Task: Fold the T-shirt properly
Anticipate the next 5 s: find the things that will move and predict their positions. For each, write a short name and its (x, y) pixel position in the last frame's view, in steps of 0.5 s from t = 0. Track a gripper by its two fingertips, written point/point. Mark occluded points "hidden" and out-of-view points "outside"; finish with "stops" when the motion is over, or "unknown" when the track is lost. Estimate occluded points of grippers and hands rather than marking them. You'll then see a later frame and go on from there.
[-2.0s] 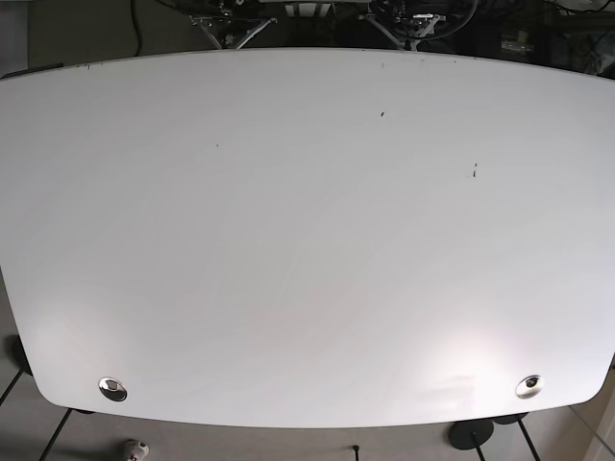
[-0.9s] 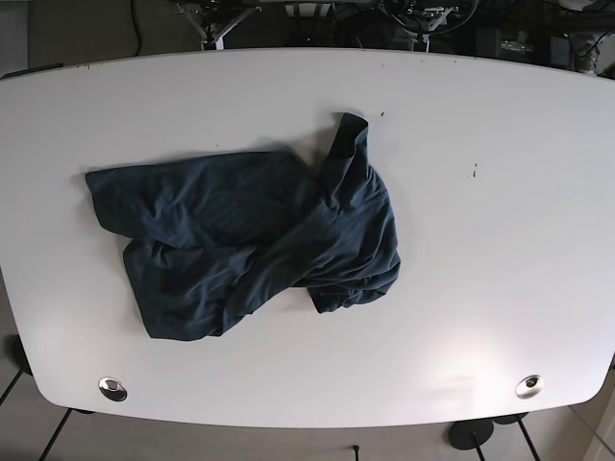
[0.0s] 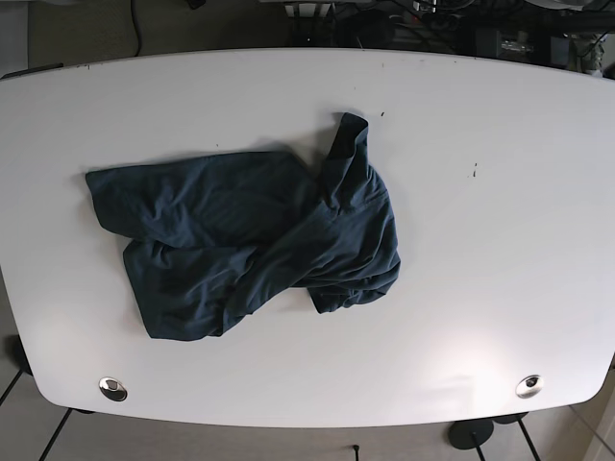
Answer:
dark blue T-shirt: (253, 230) (253, 230) (253, 230) (253, 230) (253, 230) (253, 230) (253, 230) (254, 230) (264, 239) (287, 303) (314, 359)
robot's left gripper: outside (480, 16)/(446, 11) (501, 98)/(452, 95) (493, 138)/(446, 137) (497, 142)/(450, 146) (489, 144)/(458, 151) (486, 152)/(439, 159) (480, 155)/(432, 160) (484, 158)/(436, 161) (437, 165)/(387, 157) (404, 205)/(353, 192)
robot's right gripper: outside outside (173, 102)/(170, 102) (195, 197)/(147, 202) (253, 266)/(209, 278) (298, 304)/(256, 316) (349, 280)/(312, 304) (340, 287)/(304, 301) (337, 275)/(332, 277) (344, 355)/(338, 359) outside

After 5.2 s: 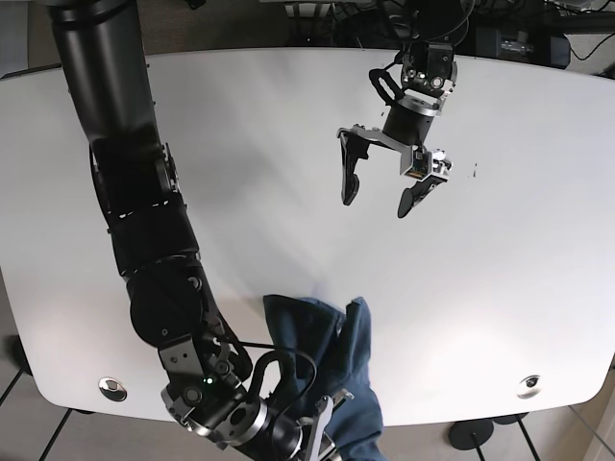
dark blue T-shirt: (327, 379) (246, 312) (223, 271) (225, 270) (220, 269) (223, 268) (230, 264) (232, 260) (235, 256) (252, 241) (268, 222)
robot's left gripper: (402, 207)/(353, 195) (404, 235)/(357, 225) (401, 278)/(355, 267) (384, 275)/(340, 262) (386, 255)/(342, 242) (409, 254)/(366, 245) (380, 302)/(338, 294) (321, 295)/(281, 283) (306, 286)/(305, 286) (362, 240)/(361, 240) (436, 235)/(388, 223)
robot's right gripper: outside (222, 396)/(215, 398) (178, 296)/(131, 298) (182, 316)/(135, 316) (152, 319)/(117, 309) (153, 277)/(148, 275) (167, 268)/(162, 269) (170, 266)/(165, 267) (169, 269)/(163, 270) (169, 259)/(163, 260) (176, 259)/(171, 260)

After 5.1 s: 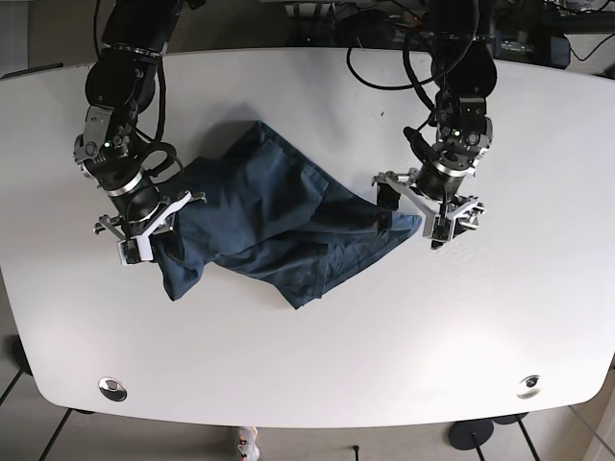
dark blue T-shirt: (271, 218) (272, 217) (280, 261) (309, 342) (352, 341) (378, 238) (383, 235) (386, 235) (384, 233) (347, 266) (338, 313)
robot's left gripper: (435, 242)/(387, 231) (406, 233)/(371, 225) (413, 256)/(411, 256) (513, 394)/(512, 394) (537, 334)/(536, 334) (537, 200)/(536, 200) (537, 201)/(536, 201) (537, 201)/(535, 201) (533, 196)/(532, 195) (522, 248)/(520, 247) (560, 431)/(558, 431)
robot's right gripper: (176, 260)/(171, 261) (182, 260)/(176, 261) (172, 296)/(166, 297) (172, 432)/(167, 432) (185, 346)/(182, 345) (198, 214)/(160, 211) (274, 261)/(235, 270) (318, 242)/(291, 251) (293, 250)/(291, 251) (215, 291)/(214, 291) outside

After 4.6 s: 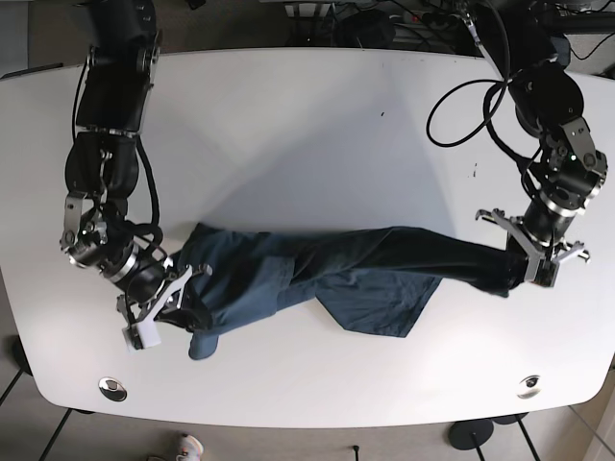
dark blue T-shirt: (334, 277) (339, 326) (339, 296) (336, 224) (335, 217) (335, 216) (335, 216) (335, 216) (302, 222) (295, 307) (313, 407)
robot's left gripper: (508, 284)/(507, 283) (583, 449)/(581, 449) (565, 243)/(564, 243) (571, 182)/(569, 182) (566, 170)/(565, 170) (562, 168)/(561, 168) (562, 167)/(560, 167) (567, 173)/(566, 173) (562, 242)/(560, 242) (504, 410)/(502, 409) outside
robot's right gripper: (205, 327)/(203, 327) outside (181, 247)/(179, 248) (182, 158)/(178, 159) (188, 243)/(144, 245) (210, 303)/(170, 303) (261, 285)/(222, 288) (261, 270)/(258, 270) (169, 257)/(166, 258) (130, 422)/(127, 422) outside

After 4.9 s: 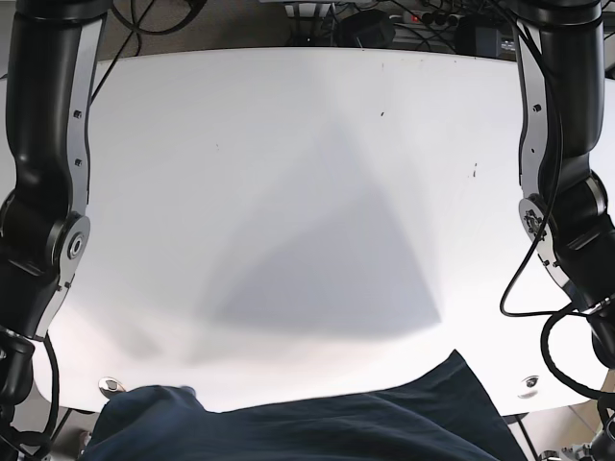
dark blue T-shirt: (312, 437) (314, 326) (316, 232) (317, 208) (320, 197) (322, 197) (326, 196) (323, 197) (323, 240) (330, 345) (332, 384)
robot's left gripper: outside (536, 270)/(534, 270) (540, 187)/(538, 187) (537, 146)/(536, 146) (558, 197)/(519, 191) (550, 236)/(514, 235) (503, 267)/(470, 271) (466, 271)/(466, 271) (505, 248)/(505, 248) (524, 348)/(523, 348) outside
robot's right gripper: outside (131, 295)/(128, 296) (126, 194)/(123, 195) (141, 135)/(132, 137) (143, 200)/(102, 199) (162, 208)/(149, 207) (156, 205)/(154, 205) (158, 205)/(155, 205) (148, 211)/(145, 211) (155, 316)/(152, 316) outside

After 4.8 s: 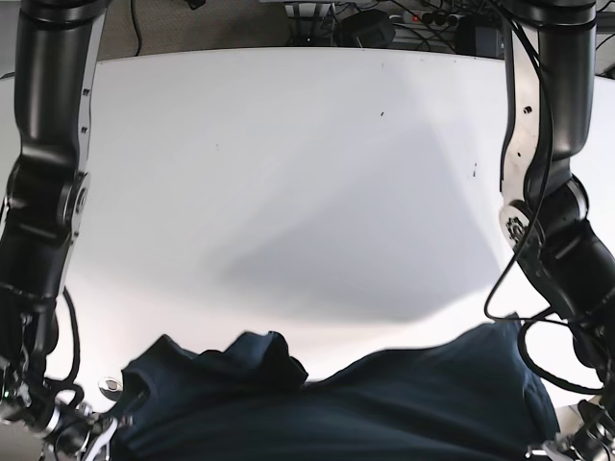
dark blue T-shirt: (334, 408) (328, 348) (322, 288) (316, 229) (317, 224) (318, 220) (314, 216) (308, 213) stops
robot's left gripper: outside (546, 372)/(545, 372) (536, 223)/(535, 223) (558, 184)/(528, 180) (589, 173)/(552, 173) (542, 180)/(527, 178) (554, 146)/(543, 145) (549, 137)/(516, 135) (535, 130)/(501, 123) (512, 124)/(479, 115) (516, 130)/(501, 127)
robot's right gripper: (135, 458)/(132, 458) (138, 381)/(135, 381) (137, 212)/(134, 213) (148, 148)/(138, 151) (141, 137)/(98, 147) (137, 135)/(129, 136) (111, 137)/(108, 137) stops

